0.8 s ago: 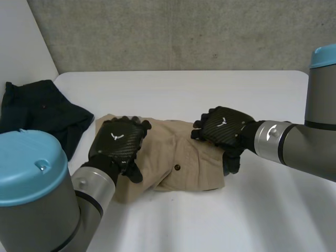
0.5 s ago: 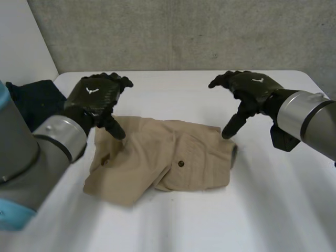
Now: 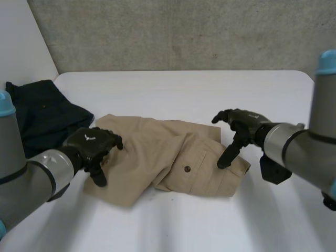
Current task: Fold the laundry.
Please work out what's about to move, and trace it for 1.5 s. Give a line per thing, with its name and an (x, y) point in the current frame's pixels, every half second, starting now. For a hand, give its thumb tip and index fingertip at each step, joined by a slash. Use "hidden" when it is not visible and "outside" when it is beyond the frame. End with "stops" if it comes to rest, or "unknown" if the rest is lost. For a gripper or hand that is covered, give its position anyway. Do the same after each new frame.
khaki shorts: (160, 159) (174, 106) (183, 111) (144, 103)
left robot hand: (102, 184)/(120, 147) (72, 80)/(77, 60) (84, 68)/(85, 58) outside
right robot hand: (220, 166)/(213, 122) (249, 83)/(239, 57) (249, 72)/(240, 57) outside

